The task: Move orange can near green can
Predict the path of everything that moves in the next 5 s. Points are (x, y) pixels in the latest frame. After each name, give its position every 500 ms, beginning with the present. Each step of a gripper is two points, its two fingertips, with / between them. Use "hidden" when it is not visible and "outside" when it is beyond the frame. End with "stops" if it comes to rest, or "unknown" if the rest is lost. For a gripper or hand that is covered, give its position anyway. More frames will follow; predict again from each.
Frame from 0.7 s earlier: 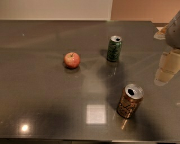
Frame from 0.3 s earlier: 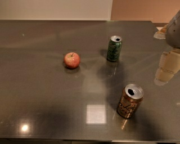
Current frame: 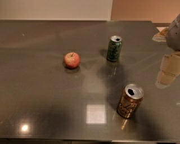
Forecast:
orange can: (130, 101) (130, 101) (130, 101) (130, 101) (130, 101) (130, 100) (129, 99) (130, 87) (131, 74) (132, 63) (134, 54)
robot gripper: (153, 39)/(159, 87) (146, 49)/(158, 98) (137, 56)/(154, 107) (129, 62)/(150, 114) (125, 68)/(148, 122) (123, 76)/(139, 114) (123, 84)/(132, 105) (125, 71)/(132, 91) (127, 59)/(131, 77) (129, 49)/(132, 64) (131, 41)/(134, 54)

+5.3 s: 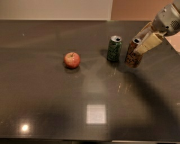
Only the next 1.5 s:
orange can: (135, 52) (133, 52) (131, 53) (130, 53)
robot gripper: (133, 40)/(135, 52) (131, 40)/(133, 52) (129, 41)/(131, 52) (128, 41)/(129, 52)

